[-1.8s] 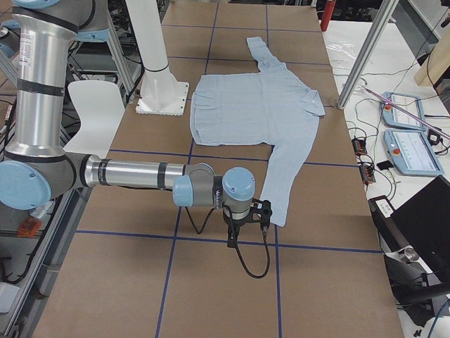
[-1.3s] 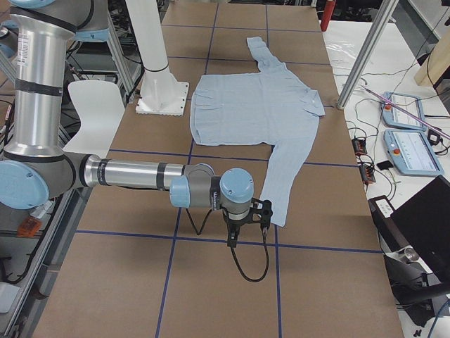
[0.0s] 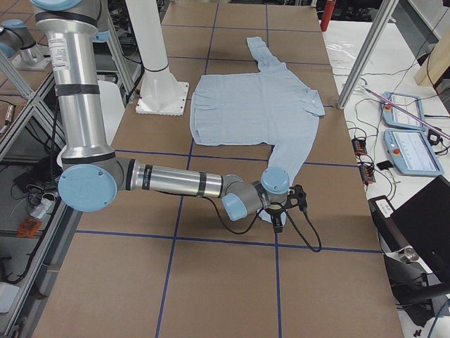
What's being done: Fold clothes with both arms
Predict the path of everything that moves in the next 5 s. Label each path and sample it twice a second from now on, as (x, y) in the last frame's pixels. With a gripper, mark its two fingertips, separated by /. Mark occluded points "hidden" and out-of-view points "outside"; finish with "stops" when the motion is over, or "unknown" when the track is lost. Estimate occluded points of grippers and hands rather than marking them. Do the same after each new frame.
light blue long-sleeved shirt: (261, 116) (261, 116) (261, 116) (261, 116) (261, 115) (261, 113) (259, 110) (258, 107) stops
robot's right gripper: (271, 206)/(276, 227) (267, 211)/(272, 231) (266, 213)/(270, 228) (267, 218)/(268, 222) (274, 207)/(274, 207) (282, 181)/(282, 181) (283, 121)/(283, 121) (278, 79)/(278, 79) (277, 67)/(277, 67) (273, 73)/(273, 73) (268, 70)/(269, 75)

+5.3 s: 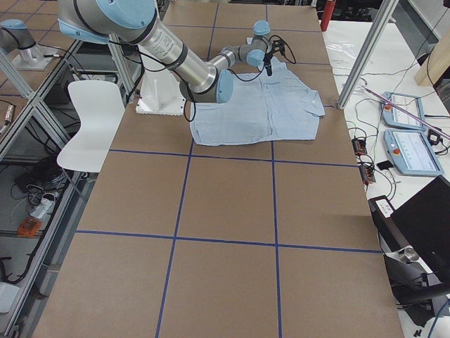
robot's left gripper: outside/(264, 2) (264, 10)/(263, 15) (259, 24)/(260, 28) (257, 32)/(259, 37) (257, 37)/(259, 41) (257, 38)/(258, 41) (257, 37)/(258, 40) (256, 37)/(258, 40) stops
robot's right gripper: (267, 66)/(270, 75) (269, 67)/(271, 79) (271, 89)/(274, 101) (274, 106)/(279, 119) (275, 108)/(280, 122) (275, 108)/(280, 122) (275, 108)/(280, 122) (275, 109)/(280, 123) (275, 110)/(280, 124) (275, 111)/(280, 125) (273, 114)/(278, 129)

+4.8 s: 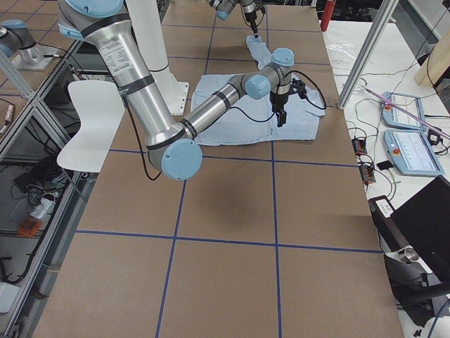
robot's left gripper: (256, 39)/(256, 39) (256, 35)/(256, 35) (266, 30)/(266, 30) (271, 30)/(271, 30) (291, 44)/(291, 43) (293, 59)/(293, 59) (288, 90)/(288, 90) (289, 95)/(289, 95) (276, 97)/(286, 97) (264, 85)/(272, 86) (248, 61)/(254, 64)
robot's right gripper: (274, 112)/(279, 126) (268, 123)/(273, 137) (259, 143)/(264, 159) (255, 152)/(259, 169) (255, 153)/(259, 169) (255, 154)/(259, 171) (255, 154)/(259, 171) (257, 154)/(261, 170) (257, 153)/(261, 170) (255, 136)/(256, 152) (228, 130)/(228, 144)

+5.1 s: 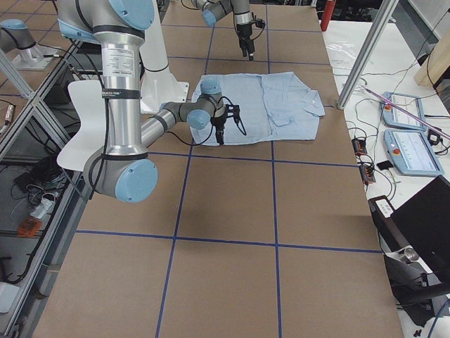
robot's left gripper: (245, 58)/(251, 61) (241, 55)/(246, 58) (240, 55)/(245, 59) (240, 55)/(245, 59) (240, 55)/(245, 59) (240, 55)/(245, 59) (241, 56)/(245, 59) (240, 57)/(244, 61) (221, 67)/(225, 73) (207, 72)/(212, 79) (207, 72)/(211, 79)
robot's right gripper: (222, 130)/(222, 144) (207, 132)/(206, 144) (203, 136)/(203, 145) (203, 139)/(202, 147) (203, 141)/(202, 147) (202, 142)/(202, 148) (202, 144)/(202, 147) (202, 144)/(202, 144) (203, 137)/(203, 137) (203, 133)/(203, 133) (203, 133)/(203, 133)

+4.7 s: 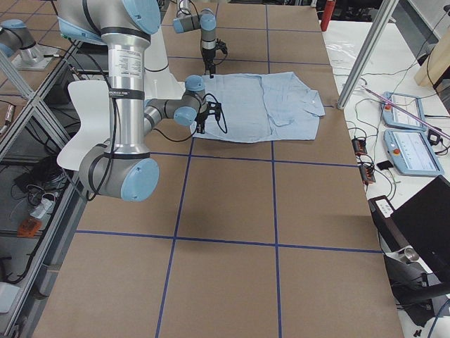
light blue long-sleeved shirt: (256, 107) (256, 107) (256, 107) (256, 107) (256, 107) (257, 107) (258, 107) (260, 107) (261, 107) (262, 106) (266, 106)
robot's left gripper: (207, 71)/(211, 79) (206, 73)/(210, 80) (205, 75)/(207, 80) (205, 77)/(207, 81) (205, 77)/(206, 80) (206, 78)/(206, 78) (207, 73)/(207, 73) (209, 69)/(209, 69) (209, 67)/(209, 67) (209, 67)/(209, 67) (212, 65)/(212, 65)
robot's right gripper: (203, 133)/(203, 133) (203, 133)/(203, 133) (203, 133)/(203, 133) (203, 133)/(203, 133) (204, 133)/(204, 133) (207, 131)/(207, 131) (212, 128)/(212, 129) (217, 128)/(217, 129) (219, 129)/(219, 129) (223, 131)/(223, 131) (226, 129)/(226, 129)

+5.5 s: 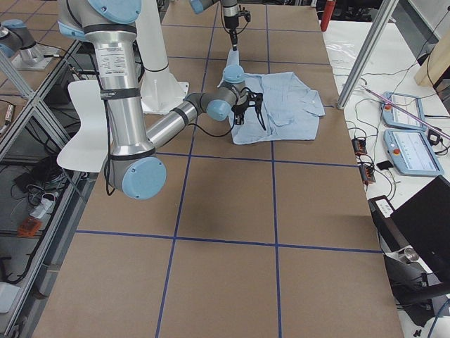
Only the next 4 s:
light blue long-sleeved shirt: (271, 105) (276, 105) (281, 104) (285, 104) stops
robot's left gripper: (234, 52)/(234, 52) (252, 52)/(252, 52) (270, 52)/(270, 52) (284, 55)/(284, 55) (291, 59)/(291, 59) (294, 62)/(294, 62) (295, 64)/(295, 64) stops
robot's right gripper: (242, 123)/(242, 123) (265, 120)/(265, 120) (277, 115)/(277, 115) (286, 117)/(286, 117) (297, 118)/(297, 118) (304, 123)/(304, 123) (306, 122)/(306, 123) (307, 125)/(307, 125) (305, 122)/(303, 128)

